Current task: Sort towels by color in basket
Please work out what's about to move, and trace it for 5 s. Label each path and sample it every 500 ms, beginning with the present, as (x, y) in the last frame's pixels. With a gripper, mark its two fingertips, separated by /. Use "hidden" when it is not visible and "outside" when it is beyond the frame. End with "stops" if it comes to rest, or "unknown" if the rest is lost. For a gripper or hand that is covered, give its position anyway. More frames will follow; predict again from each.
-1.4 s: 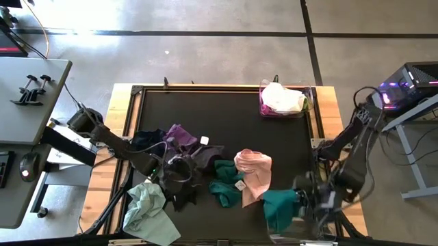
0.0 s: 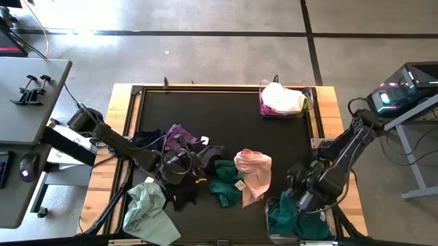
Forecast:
teal towel with white tag: (227, 183) (227, 183) (227, 183) (227, 183) (227, 183) (227, 183) (227, 183) (227, 183) (227, 183) (226, 181) (236, 192)
left gripper: (211, 180)/(212, 165) (211, 180)/(212, 165) (211, 180)/(212, 165) (211, 180)/(212, 165) (211, 180)/(212, 165) (211, 180)/(212, 165) (211, 180)/(212, 165) (216, 173)/(214, 156) (220, 170)/(216, 152) stops
right gripper: (288, 204)/(285, 200) (290, 204)/(287, 200) (291, 205)/(289, 201) (291, 207)/(290, 200) (287, 212)/(288, 194) (285, 217)/(285, 195) (282, 216)/(282, 196) (259, 205)/(259, 186) (229, 189)/(229, 171) (221, 181)/(221, 173) (239, 189)/(239, 183)

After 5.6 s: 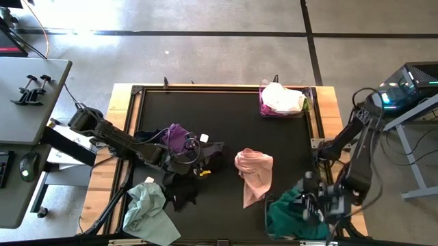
teal towel with white tag: (290, 208) (292, 210) (293, 212) (295, 213) (297, 214) stops
right gripper: (294, 202)/(294, 196) (293, 204)/(291, 199) (291, 206)/(289, 201) (291, 207)/(289, 203) (295, 208)/(293, 204) (298, 208)/(296, 204) (290, 217)/(289, 201) (282, 217)/(283, 200) (281, 217)/(282, 198) (267, 214)/(267, 195) (256, 205)/(255, 186)

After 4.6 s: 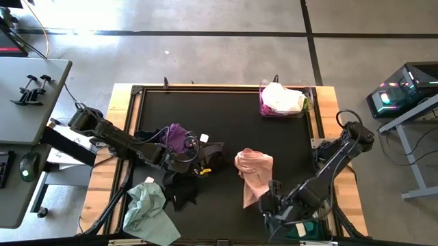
pink towel: (255, 175) (255, 175) (255, 175) (255, 175) (256, 171) (262, 157) (279, 118) (286, 96) (284, 100) stops
right gripper: (264, 214)/(264, 195) (254, 203)/(253, 184) (243, 191)/(243, 174) (238, 183)/(239, 166) (242, 175)/(242, 163) (256, 161)/(256, 156) (276, 128)/(276, 123) (275, 103)/(273, 98) (273, 105)/(269, 102) (273, 108)/(269, 105) (271, 108)/(267, 105)

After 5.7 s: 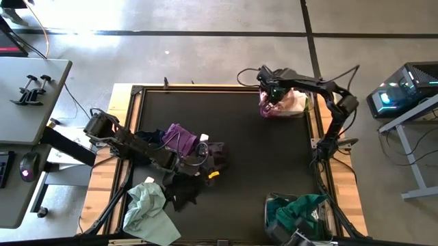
dark gray towel: (208, 156) (208, 156) (208, 156) (208, 156) (208, 156) (208, 156) (208, 156) (208, 156) (211, 152) (244, 176) (283, 205)
left gripper: (229, 169)/(226, 152) (229, 169)/(226, 152) (229, 169)/(226, 152) (228, 168)/(226, 152) (228, 166)/(224, 150) (227, 164)/(223, 147) (220, 169)/(217, 152) (200, 182)/(204, 167) (201, 182)/(203, 168) (199, 186)/(202, 171) (198, 187)/(202, 172)
right gripper: (268, 109)/(264, 106) (269, 108)/(265, 104) (271, 106)/(266, 102) (270, 108)/(265, 104) (261, 126)/(257, 121) (252, 144)/(250, 139) (240, 164)/(240, 156) (198, 166)/(198, 149) (205, 156)/(205, 150) (240, 174)/(240, 168) (279, 202)/(279, 197)

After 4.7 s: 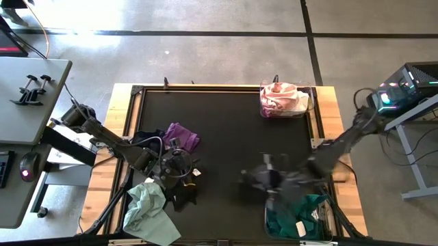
dark gray towel: (255, 184) (297, 215) (299, 217) (299, 216) (300, 215) (303, 215) (300, 215) (298, 215) (297, 214) stops
right gripper: (251, 180)/(251, 174) (293, 214)/(293, 208) (292, 215)/(292, 209) (283, 213)/(282, 207) (279, 209)/(278, 202) (288, 214)/(288, 205) (273, 206)/(272, 197) (275, 205)/(274, 197) (278, 205)/(277, 198) (283, 207)/(282, 199) (291, 215)/(290, 201)

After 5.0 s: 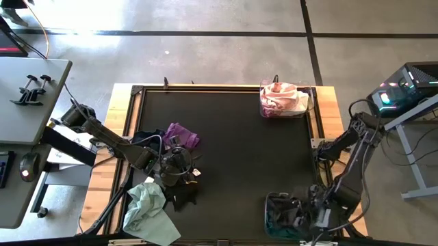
teal towel: (293, 218) (293, 217) (292, 210) (292, 210) (291, 209) (289, 207) (287, 205) stops
teal towel with white tag: (298, 216) (298, 215) (296, 210) (296, 210) (295, 210) (293, 209) stops
clear plastic basket: (295, 217) (295, 215) (294, 208) (294, 208) (294, 208) (292, 206) stops
left gripper: (201, 184)/(203, 169) (201, 184)/(203, 169) (201, 182)/(203, 168) (201, 182)/(203, 168) (202, 182)/(203, 167) (202, 181)/(203, 167) (202, 181)/(203, 167) (202, 181)/(203, 167) (202, 181)/(203, 167) (204, 181)/(204, 166) (225, 170)/(222, 154)
right gripper: (292, 215)/(291, 201) (288, 213)/(287, 202) (287, 206)/(287, 197) (288, 203)/(288, 193) (281, 198)/(280, 188) (281, 196)/(281, 186) (281, 193)/(281, 184) (279, 196)/(279, 185) (275, 201)/(276, 188) (274, 199)/(275, 185) (266, 203)/(267, 187)

